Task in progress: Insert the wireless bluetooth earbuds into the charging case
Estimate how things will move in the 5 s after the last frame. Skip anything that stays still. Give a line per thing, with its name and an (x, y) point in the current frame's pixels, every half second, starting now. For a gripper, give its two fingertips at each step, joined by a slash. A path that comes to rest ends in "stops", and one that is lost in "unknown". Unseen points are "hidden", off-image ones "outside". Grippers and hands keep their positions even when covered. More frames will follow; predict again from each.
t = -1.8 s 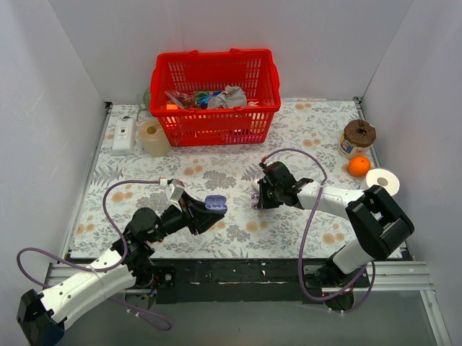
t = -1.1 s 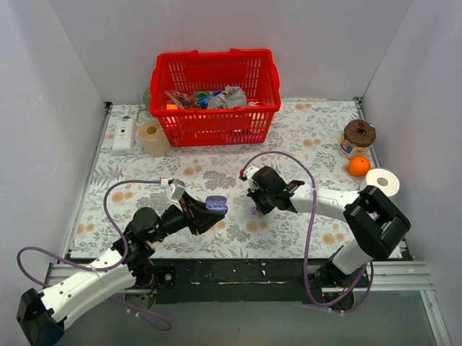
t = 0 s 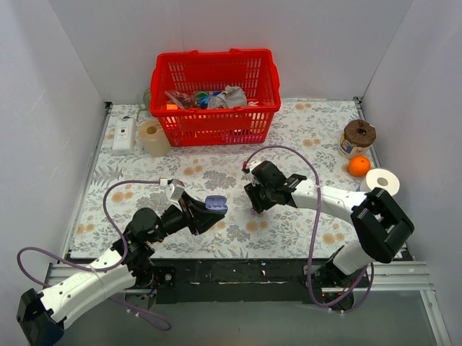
purple charging case: (216, 204) (216, 204) (216, 204) (216, 203) (222, 188) (227, 169) (228, 164) stops
purple earbud: (255, 210) (255, 210) (255, 210) (255, 193) (244, 172) (239, 170) hidden hidden hidden hidden hidden
robot's left gripper: (220, 209)/(224, 214) (221, 209)/(224, 214) (221, 209)/(224, 214) (220, 208)/(224, 213) (226, 191)/(230, 196) (231, 170)/(237, 177) (233, 165)/(238, 172) stops
robot's right gripper: (254, 208)/(263, 203) (254, 209)/(260, 205) (255, 209)/(257, 208) (257, 196)/(257, 196) (247, 170)/(247, 170) (242, 167)/(242, 167) (240, 159)/(240, 159) (239, 159)/(239, 159) (239, 161)/(239, 161) (238, 162)/(241, 160) (238, 162)/(243, 160)

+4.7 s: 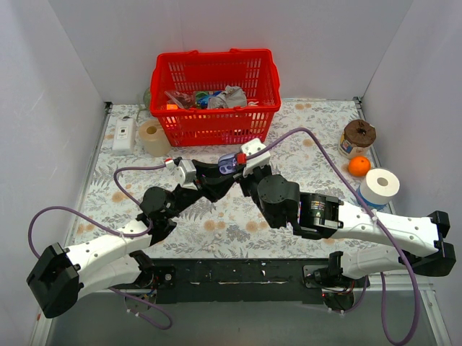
purple charging case: (230, 164) (229, 163) (229, 161) (231, 168) (232, 174) (232, 174) (232, 174) (232, 175) stops
purple earbud: hidden hidden (236, 160) (238, 168) (238, 174) (238, 174) (239, 174) (240, 175) (239, 176) stops
robot's left gripper: (235, 164)/(240, 172) (235, 164)/(240, 172) (234, 162)/(239, 170) (237, 169)/(241, 178) (238, 175)/(241, 184) (238, 175)/(241, 185) (239, 176)/(242, 185) (238, 174)/(241, 184) (240, 178)/(242, 188) stops
robot's right gripper: (238, 162)/(241, 160) (239, 163)/(244, 160) (248, 161)/(260, 154) (246, 162)/(259, 154) (242, 166)/(251, 160) (241, 168)/(250, 161) (244, 170)/(254, 164) (249, 173)/(260, 165) (245, 174)/(256, 166) (250, 172)/(261, 164) (241, 173)/(252, 164)

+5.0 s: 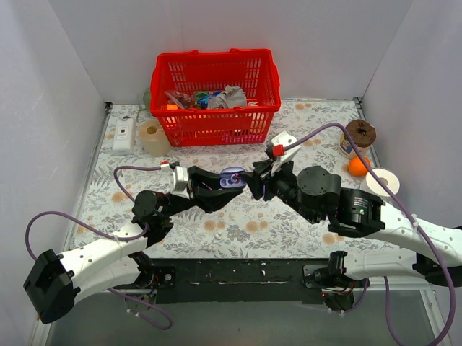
purple charging case: (233, 178) (234, 179) (234, 180) (235, 181) (236, 183) (238, 186) (236, 190) (230, 196) stops
purple earbud: (236, 177) (236, 178) (236, 179) hidden hidden hidden (242, 192) (236, 200) (238, 201) hidden (236, 203)
robot's left gripper: (240, 179)/(242, 189) (240, 180)/(242, 190) (241, 182)/(243, 191) (243, 184)/(245, 193) (243, 184)/(246, 193) (242, 185)/(244, 193) (242, 195)/(242, 204) (232, 203)/(230, 211) (235, 205)/(233, 211) stops
robot's right gripper: (241, 172)/(253, 164) (240, 171)/(252, 162) (251, 169)/(264, 161) (233, 178)/(247, 167) (235, 177)/(249, 166) (237, 173)/(252, 162) (243, 168)/(253, 156) (243, 185)/(249, 171) (245, 202)/(246, 195) (232, 210)/(233, 204) (232, 205)/(233, 201)

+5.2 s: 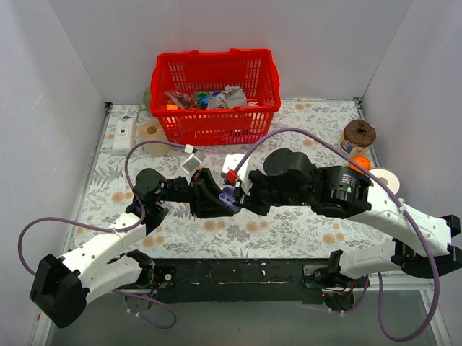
robot's right gripper: (233, 203)/(234, 199) (234, 205)/(236, 197) (234, 206)/(236, 199) (234, 205)/(236, 199) (236, 203)/(237, 200) (238, 197)/(238, 197) (237, 197)/(237, 197) (238, 196)/(239, 193) (233, 197)/(237, 190) (235, 189)/(239, 181) (239, 202)/(241, 191)

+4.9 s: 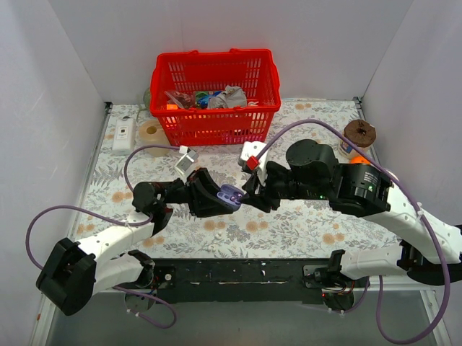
purple charging case: (231, 196) (231, 197) (231, 197) (231, 198) (231, 199) (230, 199) (230, 197) (229, 190) (220, 181) (209, 182) (208, 185)
purple earbud: (237, 198) (237, 199) (237, 200) (236, 201) (236, 202) (235, 203) (243, 215) (271, 252) (277, 254) stops
robot's left gripper: (235, 204)/(232, 209) (236, 204)/(233, 210) (236, 204)/(233, 210) (236, 205)/(233, 211) (236, 206)/(233, 211) (235, 206)/(232, 211) (235, 205)/(232, 211) (235, 195)/(234, 200) (223, 185)/(226, 188) (213, 188)/(217, 190) (212, 190)/(216, 192)
robot's right gripper: (239, 199)/(242, 189) (238, 208)/(239, 199) (237, 208)/(237, 202) (237, 205)/(237, 205) (236, 206)/(236, 206) (237, 204)/(237, 204) (232, 194)/(232, 194) (240, 181)/(240, 181) (267, 189)/(275, 184) (279, 235)/(285, 235) (279, 254)/(285, 253)

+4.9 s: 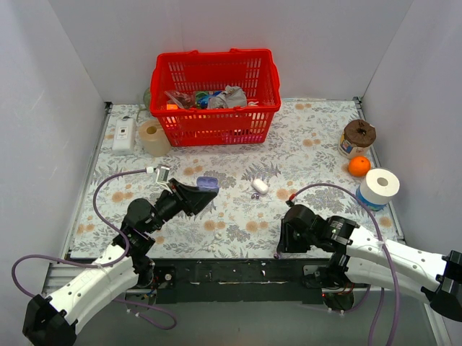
purple charging case: (208, 185) (208, 186) (208, 187) (208, 188) (208, 188) (207, 189) (206, 190) (206, 190) (206, 190) (205, 190) (212, 172)
purple earbud: (277, 254) (277, 254) hidden hidden (250, 232) (250, 233) hidden hidden hidden (245, 202) (235, 178)
robot's left gripper: (212, 190)/(216, 192) (212, 191)/(216, 193) (212, 192)/(216, 194) (213, 193)/(216, 195) (212, 194)/(216, 195) (211, 194)/(215, 196) (209, 195)/(213, 197) (209, 196)/(213, 198) (209, 196)/(213, 198) (209, 195)/(213, 198) (217, 176)/(220, 181)
robot's right gripper: (278, 249)/(284, 249) (278, 256)/(285, 256) (274, 256)/(280, 256) (271, 249)/(275, 249) (273, 239)/(275, 239) (248, 228)/(255, 223) (244, 231)/(251, 225) (246, 232)/(253, 228) (251, 228)/(254, 226) (246, 198)/(249, 197) (235, 171)/(238, 169)

